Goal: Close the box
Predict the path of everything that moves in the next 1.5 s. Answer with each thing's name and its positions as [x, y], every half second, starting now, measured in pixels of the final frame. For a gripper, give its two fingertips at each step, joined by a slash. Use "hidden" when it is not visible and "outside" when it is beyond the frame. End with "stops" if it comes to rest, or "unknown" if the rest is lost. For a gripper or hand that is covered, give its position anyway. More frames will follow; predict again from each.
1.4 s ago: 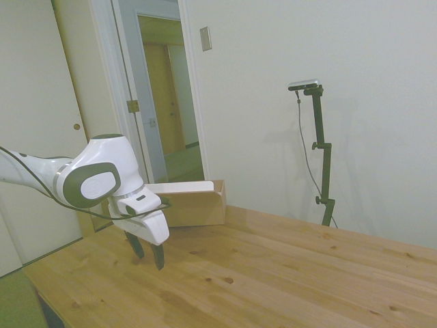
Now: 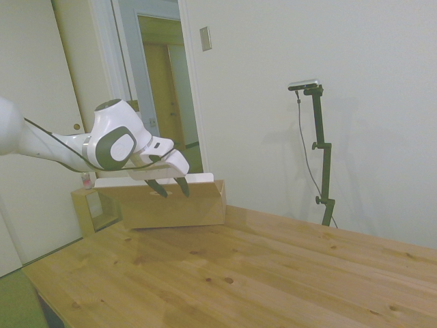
brown cardboard box: [167, 201] [168, 190] [172, 197] [174, 201]
robot gripper: [166, 197]/[188, 197] [167, 163]/[186, 158] [171, 171]/[190, 169] [173, 176]/[193, 176]

